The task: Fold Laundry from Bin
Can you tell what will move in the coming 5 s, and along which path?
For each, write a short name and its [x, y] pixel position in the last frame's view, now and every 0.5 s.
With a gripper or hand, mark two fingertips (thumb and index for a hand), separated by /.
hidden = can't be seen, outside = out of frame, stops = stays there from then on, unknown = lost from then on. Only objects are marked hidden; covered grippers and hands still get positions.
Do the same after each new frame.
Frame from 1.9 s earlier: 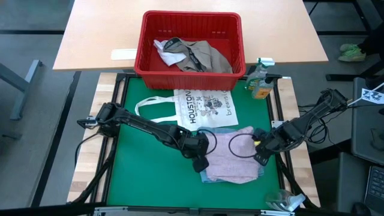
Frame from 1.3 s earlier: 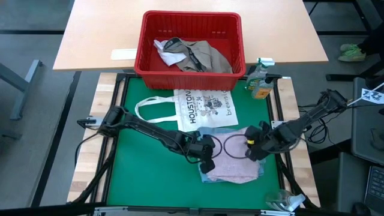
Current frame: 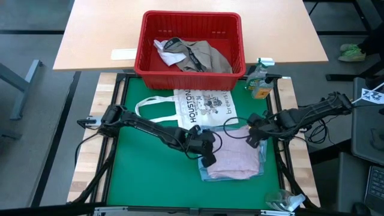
robot's left gripper: [211, 143]/[213, 147] [212, 164]/[213, 168] [215, 167]/[216, 171] [214, 167]/[215, 171] [215, 168]/[216, 173] [220, 150]/[221, 155] [216, 138]/[217, 142] [215, 137]/[217, 141] [224, 139]/[226, 143] [226, 139]/[228, 143] [231, 136]/[233, 140]
robot's right gripper: [249, 132]/[252, 127] [246, 152]/[247, 147] [246, 166]/[246, 160] [247, 164]/[247, 159] [251, 165]/[251, 159] [246, 145]/[247, 139] [245, 135]/[248, 130] [244, 136]/[246, 132] stops

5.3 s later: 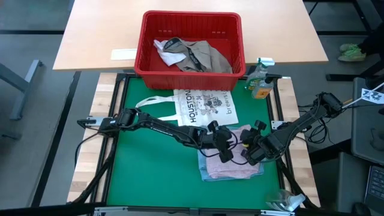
human hand: outside outside outside outside [175, 191]/[159, 178] [163, 182]/[149, 173] [165, 185]/[152, 176] [166, 186]/[154, 177] [166, 184]/[157, 176] [172, 181]/[162, 173] [180, 175]/[168, 167]
robot's left gripper: [232, 137]/[233, 141] [233, 134]/[235, 137] [219, 81]/[222, 85] [209, 52]/[212, 55] [185, 37]/[188, 39] [170, 56]/[173, 57] [173, 62]/[176, 63] [175, 68]/[178, 69] [176, 67]/[179, 68] [180, 67]/[180, 67] [194, 50]/[194, 50]
robot's right gripper: [242, 138]/[244, 133] [244, 142]/[246, 137] [243, 141]/[245, 137] [241, 139]/[244, 135] [239, 133]/[242, 129] [237, 135]/[240, 131] stops

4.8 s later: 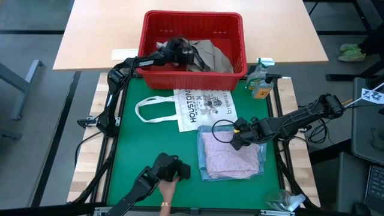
white cloth: [172, 53] [174, 55] [175, 55] [175, 55] [175, 55] [175, 54] [180, 53] [189, 53] [200, 48] [211, 42] [222, 53]
human hand: [178, 177]/[167, 170] [183, 170]/[170, 161] [179, 166]/[163, 159] [170, 168]/[155, 160] [168, 170]/[156, 163] [169, 173]/[159, 165] [174, 174]/[165, 167] [183, 175]/[175, 166] [187, 179]/[180, 171] [190, 185]/[183, 178] [196, 208]/[187, 201]
robot's left gripper: [190, 60]/[190, 60] [197, 37]/[197, 37] [188, 39]/[190, 39] [170, 47]/[175, 48] [173, 56]/[178, 58] [174, 59]/[179, 60] [182, 63]/[183, 63] [197, 59]/[197, 59] [204, 42]/[204, 42] [212, 38]/[212, 38] [219, 49]/[219, 49]

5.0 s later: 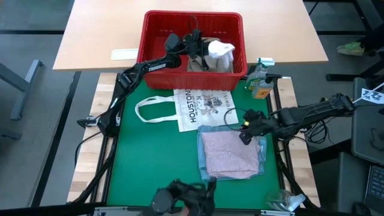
white cloth: [222, 53] [232, 70] [239, 88] [239, 90] [239, 92] [239, 94] [239, 97] [246, 101] [250, 102] [252, 103] [254, 103]
robot's left gripper: [219, 49]/[219, 49] [229, 69]/[229, 69] [236, 87]/[236, 87] [237, 92]/[236, 92] [237, 93]/[237, 93] [237, 95]/[236, 96] [234, 101]/[232, 102] [238, 103]/[234, 105] [233, 105]/[231, 107] [230, 111]/[229, 112] [231, 119]/[231, 119]
robot's right gripper: [238, 130]/[240, 127] [249, 100]/[253, 96] [251, 96]/[255, 91] [245, 101]/[249, 96] [244, 103]/[247, 98] [244, 99]/[247, 95] [246, 97]/[246, 96] [262, 93]/[262, 93] [268, 93]/[268, 93] [268, 89]/[268, 89] [268, 90]/[268, 90]

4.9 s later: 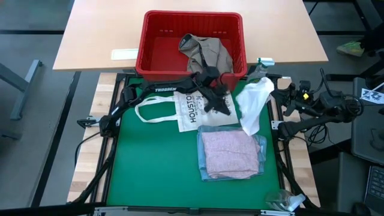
white cloth: [254, 103] [254, 103] [255, 102] [256, 101] [256, 100] [256, 100] [256, 100] [252, 100] [240, 106] [232, 120] [231, 130]
robot's left gripper: [230, 115]/[229, 115] [241, 121]/[240, 125] [242, 120]/[244, 126] [246, 121]/[249, 127] [245, 125]/[248, 130] [244, 123]/[247, 128] [244, 122]/[245, 125] [238, 115]/[238, 115] [211, 100]/[211, 100] [198, 108]/[198, 108] [195, 118]/[195, 118]
robot's right gripper: [268, 90]/[268, 90] [268, 88]/[268, 88] [269, 88]/[269, 88] [269, 87]/[269, 87] [269, 87]/[269, 87] [269, 87]/[269, 87] [269, 87]/[269, 87] [269, 87]/[269, 87] [266, 92]/[266, 92] [261, 122]/[261, 122] [260, 136]/[260, 136]

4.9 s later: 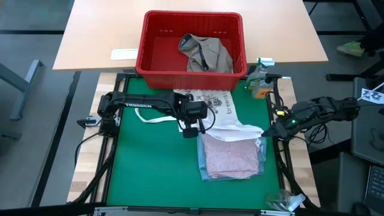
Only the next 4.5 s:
white cloth: [231, 130] [230, 133] [230, 137] [229, 142] [228, 143] [227, 145] stops
robot's left gripper: [195, 118]/[195, 118] [193, 120]/[193, 120] [193, 131]/[193, 131] [192, 151]/[192, 151] [191, 156]/[191, 157] [190, 153]/[190, 156] [194, 137]/[193, 140] [215, 119]/[215, 122] [214, 127]/[215, 129] [220, 130]/[221, 132]
robot's right gripper: [261, 136]/[261, 136] [262, 139]/[262, 139] [264, 144]/[264, 144] [261, 152]/[261, 152] [259, 157]/[260, 156] [258, 157]/[261, 154] [250, 145]/[251, 141] [251, 143]/[252, 139] [250, 140]/[250, 135] [250, 139]/[250, 135]

